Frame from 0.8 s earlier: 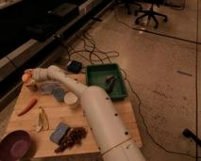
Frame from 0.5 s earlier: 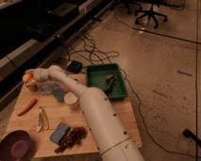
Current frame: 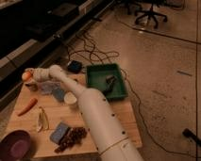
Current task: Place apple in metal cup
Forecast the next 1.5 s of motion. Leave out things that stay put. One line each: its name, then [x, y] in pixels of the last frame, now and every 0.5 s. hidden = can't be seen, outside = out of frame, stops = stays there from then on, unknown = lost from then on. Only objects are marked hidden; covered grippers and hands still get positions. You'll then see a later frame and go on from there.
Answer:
red-orange apple: [27, 76] [27, 77] [28, 79] [28, 80]

